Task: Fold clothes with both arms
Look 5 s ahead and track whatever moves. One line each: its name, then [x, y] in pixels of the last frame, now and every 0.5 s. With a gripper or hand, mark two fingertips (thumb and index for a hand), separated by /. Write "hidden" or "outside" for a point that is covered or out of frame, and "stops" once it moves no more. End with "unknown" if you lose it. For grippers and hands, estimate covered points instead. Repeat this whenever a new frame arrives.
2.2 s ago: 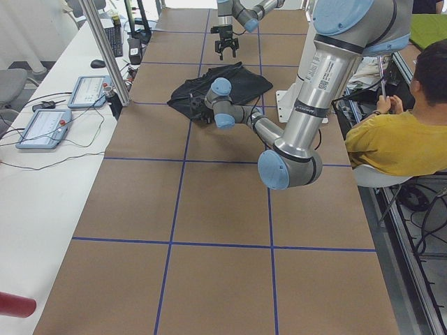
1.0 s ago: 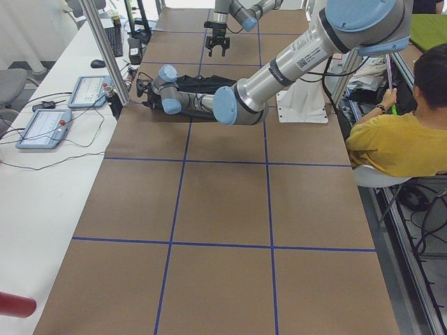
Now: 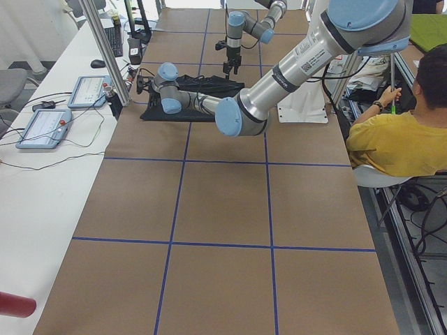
black T-shirt: [195, 98] [195, 98] [195, 98] [195, 98] [197, 98] [201, 97] stops
hand on the left: [396, 90]/[400, 89] [403, 77]/[406, 74] [410, 66]/[412, 61] [416, 66]/[419, 60] [414, 67]/[416, 61] [407, 69]/[408, 63] [401, 70]/[400, 65] [399, 70]/[397, 65] [397, 70]/[394, 64] [399, 69]/[397, 62] [403, 67]/[402, 60]
hand on the right: outside outside [387, 112]/[382, 110] [398, 110]/[393, 107] outside outside outside outside outside outside outside
robot's left gripper: [161, 113]/[161, 98] [166, 118]/[166, 103] [168, 123]/[167, 107] [169, 124]/[168, 109] stops
robot's right gripper: [234, 83]/[237, 78] [240, 84]/[239, 80] [244, 87]/[243, 83] [243, 87]/[241, 84] [242, 85]/[241, 85] [246, 80]/[246, 80] [252, 81]/[252, 81] [248, 79]/[250, 74] [238, 79]/[247, 74] [234, 80]/[245, 77] [235, 82]/[244, 78]

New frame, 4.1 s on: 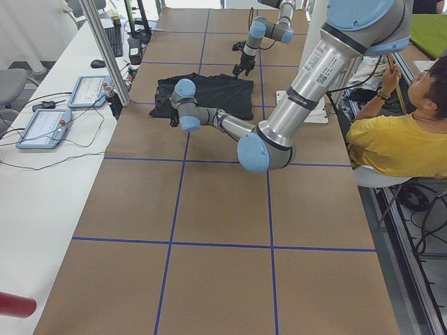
hand on the left: [397, 70]/[393, 64] [401, 68]/[398, 62] [405, 66]/[404, 59] [408, 64]/[410, 57] [417, 54]/[419, 48] [415, 52]/[417, 46] [392, 67]/[393, 61] [390, 77]/[391, 71] [387, 86]/[388, 81] [387, 90]/[389, 84] [388, 90]/[390, 84]
hand on the right: outside outside outside outside outside outside [412, 75]/[407, 72] [412, 69]/[412, 64] [413, 62]/[417, 56] [414, 60]/[419, 52] [416, 59]/[420, 52]
robot's left gripper: [172, 124]/[170, 109] [172, 123]/[170, 108] [172, 123]/[170, 108] [172, 123]/[170, 107] [172, 122]/[170, 106] [178, 118]/[175, 102] [191, 120]/[188, 104] [217, 115]/[209, 100] [239, 119]/[231, 106] [249, 120]/[241, 108] [253, 120]/[246, 110]

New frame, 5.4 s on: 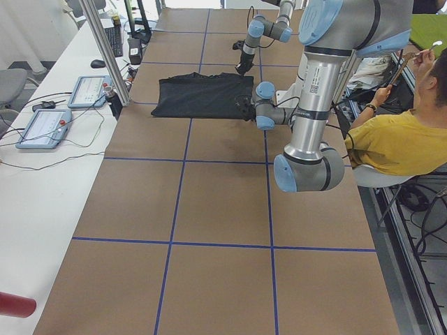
black T-shirt: [204, 96] [204, 96] [208, 95] [215, 94] [221, 93] [214, 94] [207, 95] stops
hand on the left: [389, 90]/[391, 84] [391, 90]/[393, 84] [391, 90]/[393, 85] [390, 90]/[392, 85] [389, 89]/[391, 84] [388, 79]/[390, 73] [387, 69]/[389, 62] [387, 66]/[389, 58] stops
hand on the right: [417, 59]/[421, 51] [419, 55]/[426, 47] outside outside outside outside [391, 80]/[388, 75] stops
robot's left gripper: [252, 118]/[247, 111] [250, 113]/[250, 113] [254, 108]/[254, 108] [261, 99]/[261, 99] [258, 84]/[258, 84] [222, 84]/[222, 84] [186, 96]/[185, 96] [169, 109]/[163, 96] [169, 105]/[163, 90] [165, 103]/[163, 92] [165, 111]/[161, 94]
robot's right gripper: [241, 77]/[242, 77] [241, 77]/[242, 77] [244, 74]/[245, 74] [254, 66]/[254, 66] [257, 60]/[257, 60] [238, 58]/[238, 58] [206, 68]/[207, 68] [181, 73]/[189, 69] [183, 74]/[194, 69] [205, 87]/[215, 81] [208, 95]/[213, 91]

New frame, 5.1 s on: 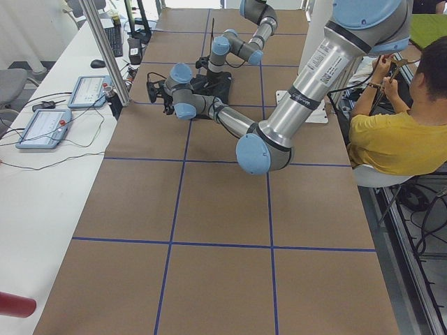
robot's left gripper: [165, 111]/[161, 94] [166, 112]/[161, 95] [166, 112]/[161, 95] [166, 112]/[161, 96] [164, 113]/[160, 96] [164, 112]/[160, 95] [166, 112]/[162, 95] [167, 111]/[162, 94] [167, 111]/[164, 94] [170, 131]/[173, 114] [175, 166]/[185, 148]
robot's right gripper: [207, 96]/[211, 93] [197, 97]/[197, 97] [177, 96]/[177, 96] [177, 93]/[177, 93] [197, 103]/[197, 103] [190, 104]/[190, 104] [178, 105]/[178, 105] [166, 101]/[166, 101] [166, 86]/[166, 86] [183, 58]/[188, 54] [201, 30]/[206, 23]

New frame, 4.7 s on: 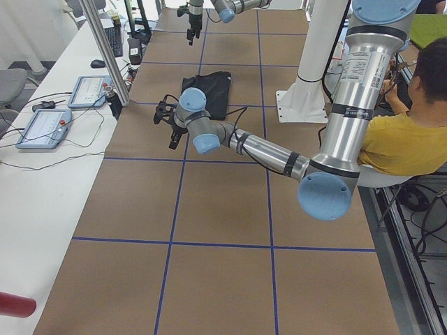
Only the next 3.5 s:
robot's left gripper: [172, 144]/[178, 126] [177, 180]/[188, 161] [172, 208]/[187, 189] [173, 211]/[189, 192] [172, 210]/[188, 191] [177, 213]/[193, 194] [185, 217]/[200, 197] [194, 221]/[206, 199]
robot's right gripper: [191, 46]/[197, 40] [208, 20]/[211, 13] [221, 4]/outside [226, 1]/outside stops

